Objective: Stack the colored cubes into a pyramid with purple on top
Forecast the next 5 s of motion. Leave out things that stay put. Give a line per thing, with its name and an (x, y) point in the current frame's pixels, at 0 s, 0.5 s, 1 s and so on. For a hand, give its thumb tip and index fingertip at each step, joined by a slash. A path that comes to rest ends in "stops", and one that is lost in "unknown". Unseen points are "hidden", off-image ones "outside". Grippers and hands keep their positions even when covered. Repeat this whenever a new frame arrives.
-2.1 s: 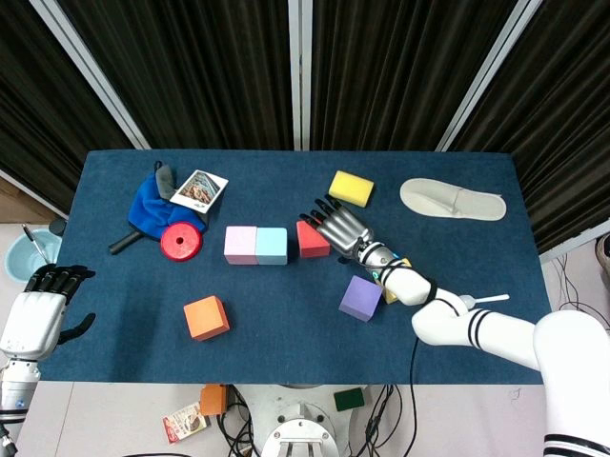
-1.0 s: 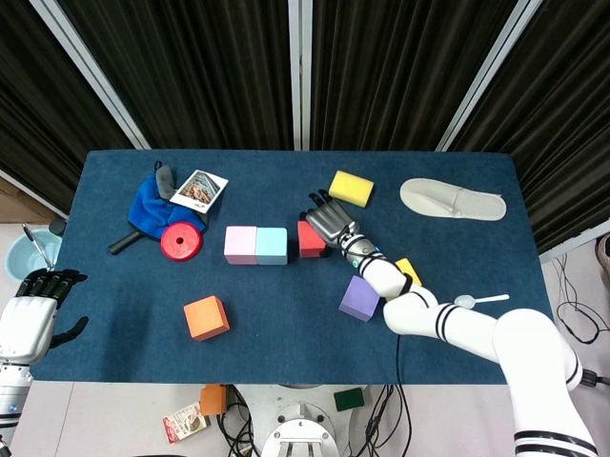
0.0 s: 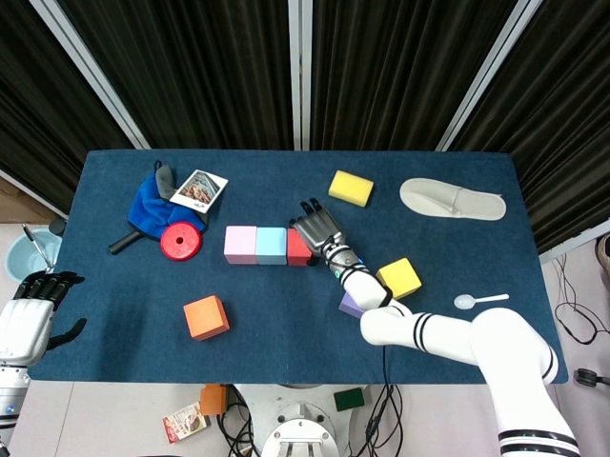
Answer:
left robot hand: (85, 319)/(84, 279) (83, 319)/(82, 278) (83, 319)/(82, 278) (84, 319)/(83, 279) (86, 318)/(85, 278) (86, 317)/(85, 277) (86, 318)/(85, 278) (87, 319)/(87, 279) (107, 324)/(109, 282) (162, 336)/(165, 289) (196, 340)/(208, 292)
right robot hand: (311, 264)/(291, 223) (308, 263)/(287, 223) (305, 265)/(284, 224) (305, 268)/(280, 222) (325, 260)/(297, 207) (328, 253)/(301, 199) (316, 253)/(288, 202) (315, 254)/(286, 203) (344, 247)/(317, 192) (403, 240)/(383, 177) (428, 244)/(415, 179)

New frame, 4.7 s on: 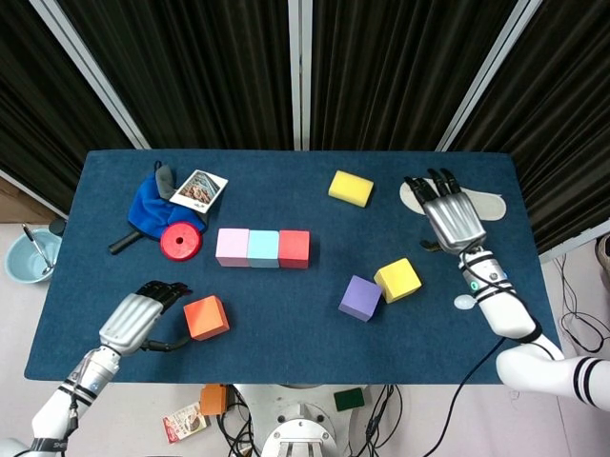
orange cube: (206, 318) (206, 318) (206, 317) (203, 306) (208, 269) (227, 235) (237, 234) (244, 236) stops
left robot hand: (189, 339)/(192, 291) (200, 340)/(219, 292) (201, 338)/(216, 293) (199, 325)/(212, 282) (201, 289)/(219, 246) (219, 253)/(243, 214) (228, 250)/(254, 214) (234, 250)/(261, 217) (239, 252)/(266, 218) (239, 251)/(265, 217) (235, 249)/(261, 215)
right robot hand: (421, 243)/(405, 178) (433, 245)/(421, 179) (434, 246)/(422, 181) (448, 250)/(440, 184) (480, 258)/(485, 189) (501, 265)/(516, 194) stops

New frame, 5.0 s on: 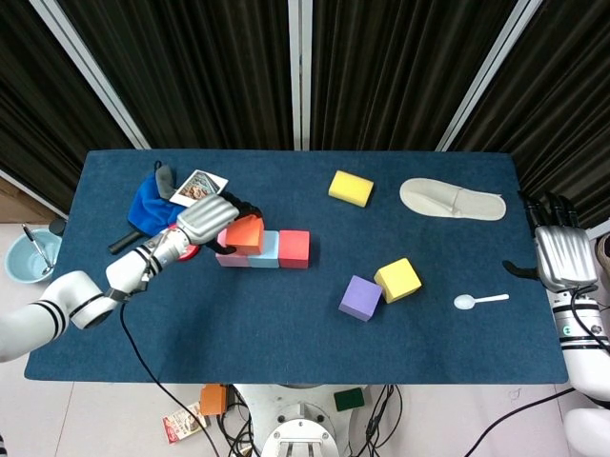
yellow cube: (397, 280) (397, 280) (397, 280) (397, 280) (397, 280) (397, 280) (397, 280) (397, 280) (397, 280) (397, 280) (395, 267)
left robot hand: (235, 249)/(261, 215) (235, 251)/(260, 216) (235, 251)/(259, 216) (236, 252)/(260, 217) (237, 253)/(261, 218) (235, 252)/(254, 208) (213, 252)/(226, 201) (179, 256)/(186, 202) (172, 263)/(179, 209) (167, 266)/(174, 212) (160, 266)/(165, 212)
right robot hand: (503, 262)/(519, 192) (502, 262)/(518, 192) (502, 262)/(518, 192) (502, 262)/(518, 192) (502, 262)/(519, 192) (492, 270)/(502, 201) (471, 285)/(467, 223) (436, 301)/(415, 251) (416, 299)/(391, 255) (413, 296)/(386, 258) (408, 283)/(385, 246)

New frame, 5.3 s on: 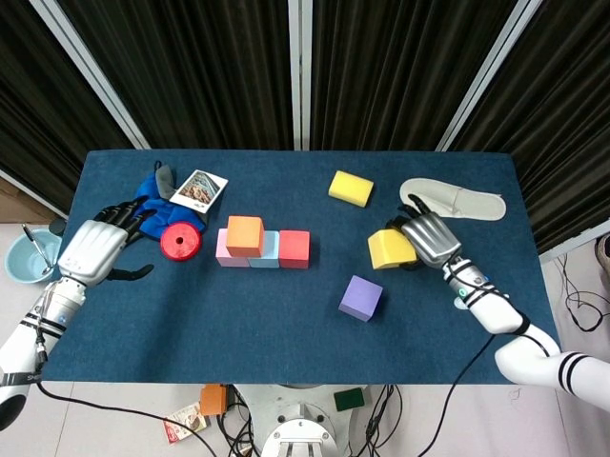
yellow cube: (392, 248) (348, 229) (302, 231) (288, 235) (286, 238) (285, 239) (284, 239) (281, 237) (277, 237) stops
left robot hand: (152, 266)/(155, 211) (145, 280)/(150, 227) (143, 288)/(149, 236) (142, 292)/(149, 241) stops
right robot hand: (402, 267)/(387, 226) (356, 248)/(348, 202) (310, 250)/(300, 204) (295, 254)/(285, 207) (293, 257)/(281, 210) (295, 258)/(282, 211) (297, 257)/(286, 210) (294, 255)/(284, 208) (289, 256)/(280, 208) stops

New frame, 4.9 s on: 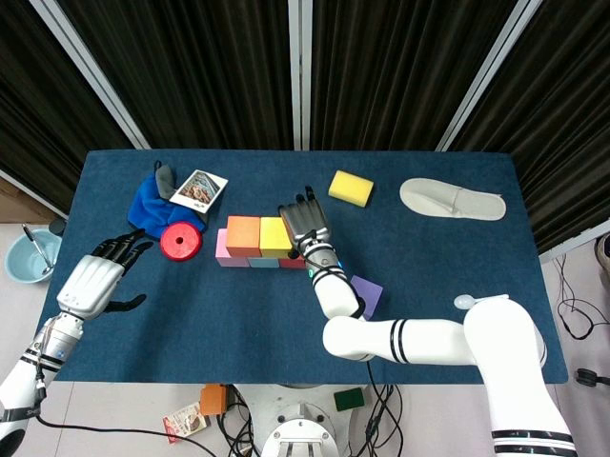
right robot hand: (290, 255)/(279, 208) (291, 256)/(279, 208) (302, 255)/(287, 200) (318, 246)/(303, 191) (324, 242)/(314, 189) (315, 241)/(304, 192) (310, 242)/(297, 193) (333, 253)/(315, 202) (380, 286)/(348, 241) (393, 303)/(356, 271) (379, 302)/(345, 280)

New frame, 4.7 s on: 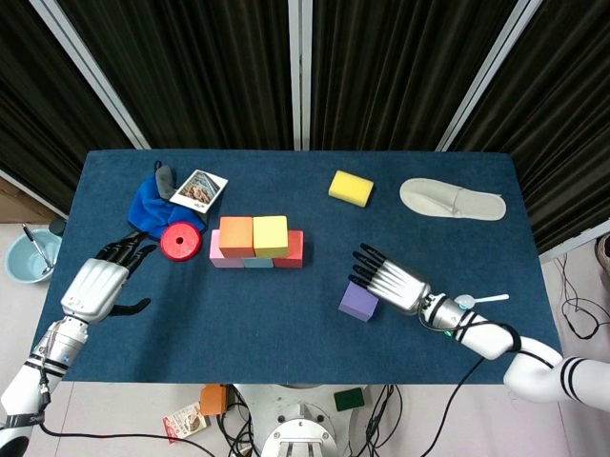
purple cube: (360, 298) (358, 296) (345, 274) (309, 229) (261, 216) (249, 225) (248, 226) (247, 226) (247, 225) (250, 218) (252, 219)
left robot hand: (150, 300)/(155, 247) (147, 300)/(153, 247) (143, 301)/(148, 249) (140, 305)/(145, 253) (141, 308)/(146, 256) stops
right robot hand: (383, 301)/(350, 277) (376, 302)/(342, 282) (362, 280)/(330, 258) (330, 237)/(303, 200) (281, 231)/(251, 184) (265, 237)/(230, 197) (266, 237)/(227, 198) (268, 237)/(228, 199) (268, 236)/(231, 198) (270, 232)/(238, 189) (269, 236)/(244, 191)

